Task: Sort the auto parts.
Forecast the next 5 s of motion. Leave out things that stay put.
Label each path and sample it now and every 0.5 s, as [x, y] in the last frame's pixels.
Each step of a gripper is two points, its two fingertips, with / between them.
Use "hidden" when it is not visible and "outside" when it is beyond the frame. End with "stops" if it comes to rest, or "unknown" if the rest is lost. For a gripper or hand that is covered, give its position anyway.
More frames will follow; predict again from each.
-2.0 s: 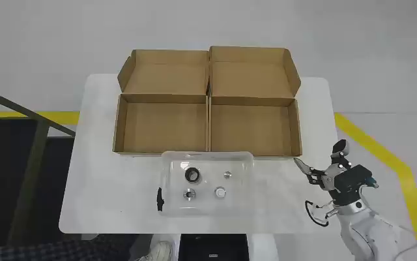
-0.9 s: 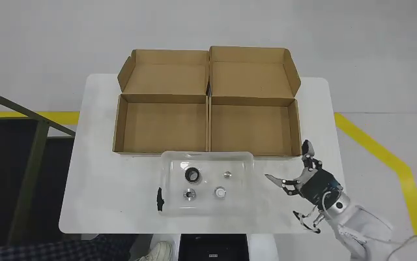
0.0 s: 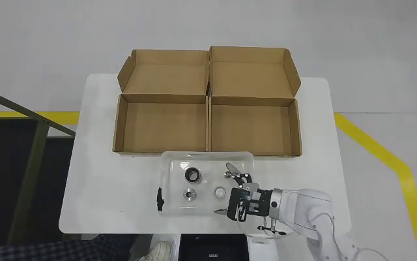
white plastic bottle: [220, 192] [220, 192] [219, 191] [218, 187] [219, 179] [229, 154] [237, 135] [237, 131] [234, 124] [229, 121] [225, 120]
robot's right gripper: [215, 214]/[225, 166] [217, 211]/[224, 165] [215, 205]/[219, 174] [212, 195]/[214, 182] [210, 187]/[213, 172] [220, 157]/[226, 143] [237, 133]/[243, 121] [236, 133]/[242, 121] [227, 125]/[236, 115] [218, 122]/[226, 113] [215, 121]/[222, 113]

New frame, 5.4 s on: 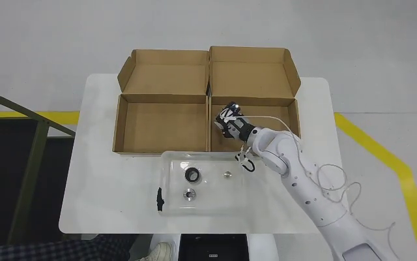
small vial with silver cap: [227, 175] [227, 175] [227, 175] [227, 175] [227, 175] [227, 175] hidden hidden hidden [209, 167] [218, 153]
robot's right gripper: [214, 123]/[223, 113] [211, 134]/[238, 103] [213, 165]/[237, 122] [217, 196]/[233, 152] [218, 200]/[231, 158] [219, 193]/[228, 162] [221, 183]/[226, 167] [221, 178]/[222, 173] [211, 178]/[212, 172] [203, 171]/[205, 164] [215, 155]/[218, 148]

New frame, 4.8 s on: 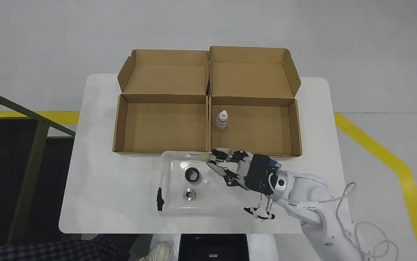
small vial with silver cap: [210, 158] [228, 146] [237, 139] [242, 133] [246, 128] hidden hidden hidden hidden hidden [237, 125]
robot's right gripper: [207, 161]/[210, 154] [228, 147]/[231, 140] [237, 141]/[240, 134] [241, 130]/[245, 125] [243, 124]/[247, 120] [239, 125]/[242, 121] [237, 126]/[240, 122] [234, 127]/[236, 123] [225, 137]/[244, 111] [224, 143]/[249, 107] [208, 171]/[229, 129]

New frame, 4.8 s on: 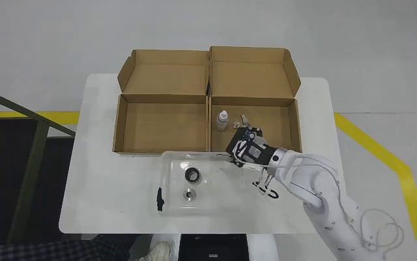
black cylindrical sleeve: [192, 175] [192, 175] [192, 175] [192, 175] [192, 175] [191, 174] [190, 174] [190, 174] [199, 167] [212, 157] [222, 149]
robot's right gripper: [217, 158]/[240, 118] [197, 190]/[212, 144] [189, 200]/[200, 155] [189, 197]/[197, 159] [191, 190]/[198, 158] [188, 188]/[194, 160] [185, 184]/[188, 166] [184, 183]/[188, 165] [191, 178]/[197, 157] [208, 167]/[216, 144] [219, 157]/[228, 134]

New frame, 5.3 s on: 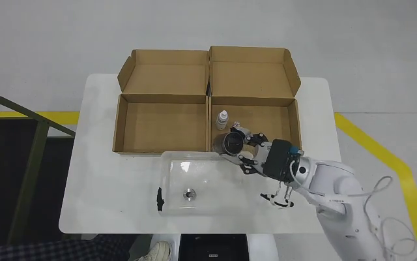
black cylindrical sleeve: [229, 144] [212, 139] [194, 134] [189, 132] [191, 134] [192, 136] stops
robot's right gripper: [220, 154]/[230, 131] [203, 150]/[211, 129] [184, 142]/[192, 124] [183, 140]/[190, 123] [184, 141]/[190, 126] [185, 142]/[192, 127] [184, 144]/[192, 126] [175, 151]/[182, 128] [180, 188]/[185, 158] [188, 203]/[190, 175] [190, 208]/[190, 181]

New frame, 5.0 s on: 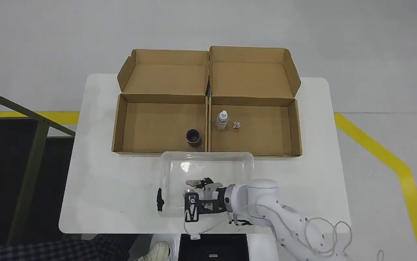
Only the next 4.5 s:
silver metal bushing: [189, 194] [189, 194] hidden hidden [190, 185] [200, 170] [209, 156] [208, 148] [200, 141] [192, 133]
robot's right gripper: [190, 207]/[190, 180] [187, 208]/[187, 180] [188, 205]/[187, 182] [185, 199]/[184, 187] [185, 194]/[186, 180] [194, 177]/[197, 162] [203, 160]/[209, 145] [205, 158]/[211, 143] [201, 156]/[206, 142] [185, 143]/[190, 131]

